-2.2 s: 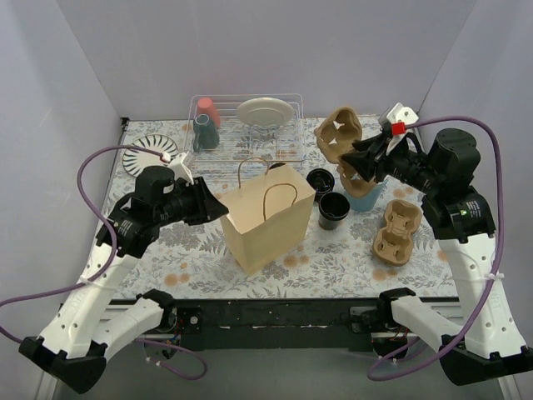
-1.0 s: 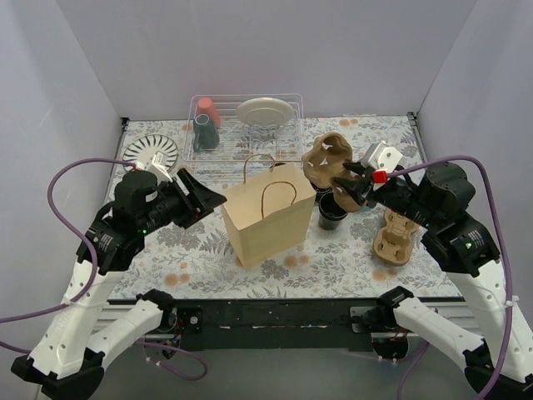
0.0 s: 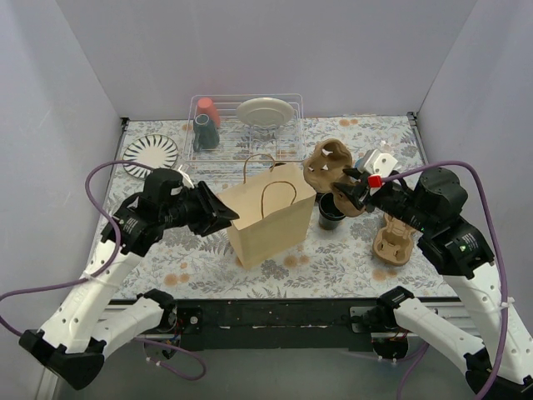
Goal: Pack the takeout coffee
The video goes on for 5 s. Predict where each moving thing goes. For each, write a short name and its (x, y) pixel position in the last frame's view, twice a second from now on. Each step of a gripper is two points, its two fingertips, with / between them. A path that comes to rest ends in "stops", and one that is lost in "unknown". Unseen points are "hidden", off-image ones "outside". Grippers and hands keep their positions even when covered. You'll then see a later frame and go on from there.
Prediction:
brown pulp cup carrier: (334, 177) (331, 180) (313, 178) (298, 172) (287, 173) (282, 172) (285, 167) (286, 164) (288, 161) (290, 159) (291, 157)
robot's left gripper: (231, 223)/(238, 216) (239, 218)/(240, 217) (239, 216)/(240, 216) (232, 201)/(244, 202) (226, 202)/(238, 201) stops
robot's right gripper: (334, 181)/(341, 171) (331, 184)/(338, 174) (315, 183)/(320, 171) (301, 178)/(305, 166) (288, 180)/(291, 169) (283, 179)/(287, 168) (287, 172)/(292, 160) (286, 168)/(291, 158) (288, 165)/(293, 154) (289, 163)/(295, 154) (290, 160)/(297, 151)

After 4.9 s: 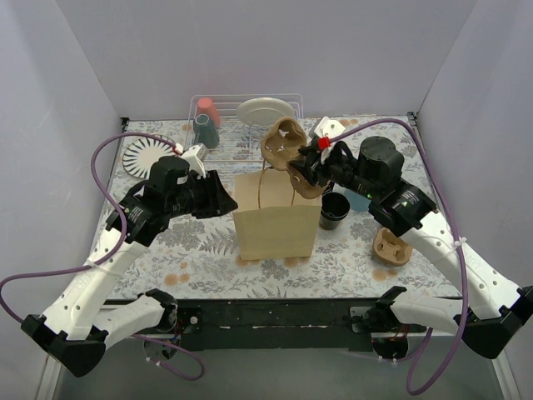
brown paper bag: (277, 215) (277, 215) (277, 216) (279, 219) (281, 221) (281, 221) (281, 221) (276, 223) (278, 229) stops
brown pulp cup carrier: (291, 157) (291, 157) (291, 157) (291, 157) (291, 157) (292, 156) (293, 154) (296, 145) (285, 165) (283, 172) (284, 172)
robot's left gripper: (227, 206)/(237, 205) (241, 184)/(249, 182) (257, 189)/(265, 187) (262, 204)/(270, 204) (267, 206)/(274, 207) (269, 205)/(278, 208) (275, 203)/(276, 203) (277, 207)/(278, 207) (272, 204)/(279, 210) (236, 205)/(249, 210) (230, 220)/(246, 219)
robot's right gripper: (290, 160)/(297, 151) (291, 160)/(298, 151) (291, 161)/(298, 152) (289, 160)/(296, 151) (290, 159)/(297, 151) (291, 158)/(298, 149) (292, 155)/(300, 147) (296, 146)/(304, 137) (284, 171)/(290, 162) (285, 178)/(290, 168) (286, 177)/(290, 167)

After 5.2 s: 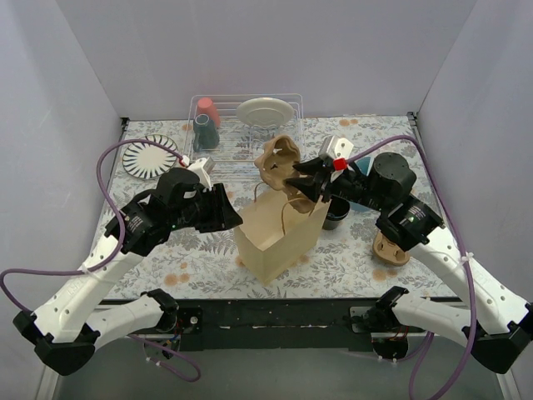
brown paper bag: (280, 233) (287, 232) (287, 228) (290, 228) (292, 228) stops
brown pulp cup carrier: (285, 173) (288, 183) (285, 200) (287, 206) (290, 212) (292, 218) (294, 224) (294, 229) hidden hidden hidden
robot's left gripper: (231, 221)/(241, 220) (238, 201)/(242, 201) (241, 189)/(246, 190) (234, 182)/(249, 183) (194, 184)/(222, 178) (191, 200)/(217, 191) (192, 198)/(218, 190) (192, 199)/(218, 190) (194, 198)/(220, 192) (227, 179)/(246, 179) (253, 196)/(265, 198)
robot's right gripper: (286, 178)/(291, 167) (290, 189)/(294, 178) (288, 209)/(291, 199) (287, 213)/(290, 204) (286, 219)/(289, 210) (286, 228)/(288, 219) (288, 235)/(290, 226) (287, 241)/(290, 230) (285, 237)/(290, 221) (282, 208)/(291, 191) (306, 186)/(321, 172)

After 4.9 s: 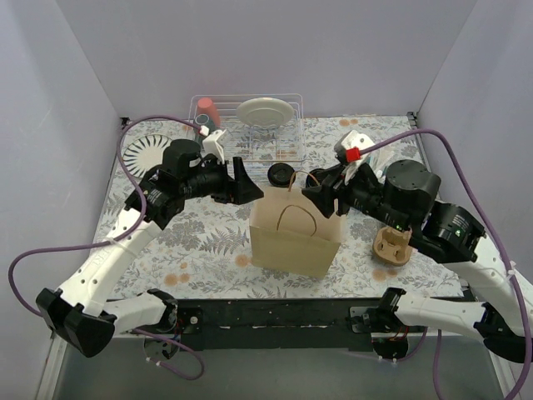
brown paper bag: (295, 231) (292, 230) (276, 229) (261, 227) (248, 226) stops
robot's left gripper: (247, 191)/(262, 193) (253, 200)/(254, 200) (226, 207)/(228, 208) (207, 217)/(209, 217) (187, 224)/(215, 219) (174, 219)/(206, 210) (166, 213)/(199, 203) (168, 212)/(201, 203) (170, 208)/(204, 200) stops
robot's right gripper: (302, 189)/(315, 174) (319, 176)/(336, 164) (305, 144)/(327, 138) (305, 148)/(324, 144) (281, 167)/(301, 162) (273, 168)/(292, 162) (276, 172)/(292, 166) (274, 176)/(293, 169) (274, 176)/(294, 169) (272, 173)/(292, 165) (273, 177)/(294, 169)

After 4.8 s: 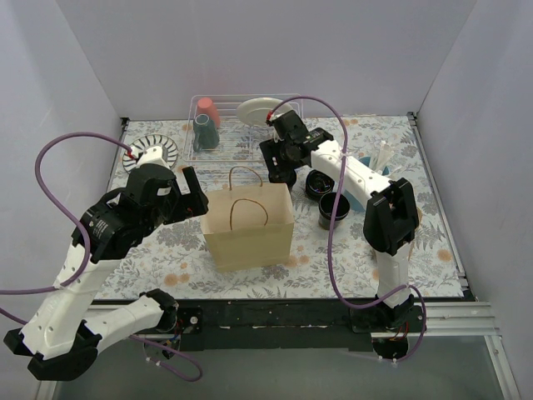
brown paper bag: (248, 226) (248, 226) (248, 226) (248, 226) (248, 226) (248, 226) (248, 226) (252, 224) (259, 222) (247, 231) (248, 239)
brown pulp cup carrier: hidden hidden hidden hidden hidden hidden hidden (252, 241) (253, 230) (251, 235) (251, 238)
black lidded coffee cup: (281, 177) (281, 177) (281, 177) (281, 177) (290, 147) (296, 124) (289, 166) (265, 200) (252, 211) (258, 237) (261, 239)
robot's left gripper: (172, 206)/(206, 198) (171, 207)/(204, 198) (170, 207)/(204, 198) (172, 207)/(204, 197) (181, 207)/(207, 197) (189, 207)/(209, 199) (193, 213)/(207, 208) (207, 211)/(210, 210) (216, 205)/(217, 205) (200, 224)/(217, 221) (197, 234)/(208, 231)
robot's right gripper: (272, 173)/(293, 166) (273, 177)/(293, 170) (274, 181)/(293, 174) (275, 181)/(292, 174) (284, 150)/(303, 143) (299, 127)/(320, 116) (301, 174)/(313, 157) (276, 211)/(285, 192) (259, 224)/(267, 200) (263, 246)/(270, 222) (264, 249)/(272, 225)

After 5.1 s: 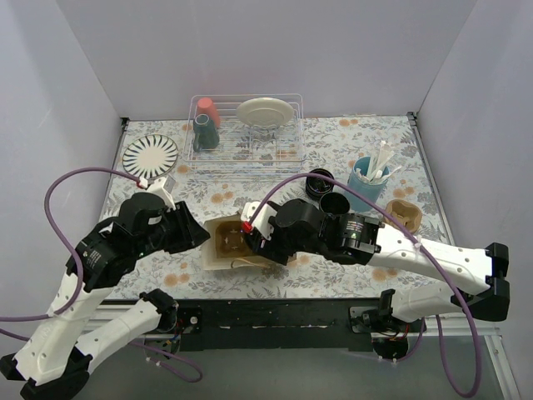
brown paper bag: (248, 241) (251, 238) (255, 235) (260, 233) (263, 234) (265, 234) (268, 234) stops
brown pulp cup carrier: (251, 239) (253, 233) (256, 224) (260, 223) (262, 223) (264, 222) (267, 221) stops
black lidded coffee cup: (261, 239) hidden (271, 224) (275, 223) (277, 222) (277, 222) (280, 222) stops
robot's left gripper: (201, 236)/(209, 234) (213, 224)/(214, 224) (219, 227)/(221, 227) (222, 230)/(224, 230) (225, 231)/(226, 232) (218, 234)/(227, 235) (226, 236)/(228, 236) (228, 236)/(229, 236) (229, 239)/(230, 239) stops
robot's right gripper: (263, 248)/(271, 224) (260, 252)/(265, 227) (267, 252)/(270, 229) (276, 243)/(279, 220) (281, 242)/(283, 219) (282, 241)/(285, 218) (287, 243)/(290, 221) (290, 238)/(294, 216) stops

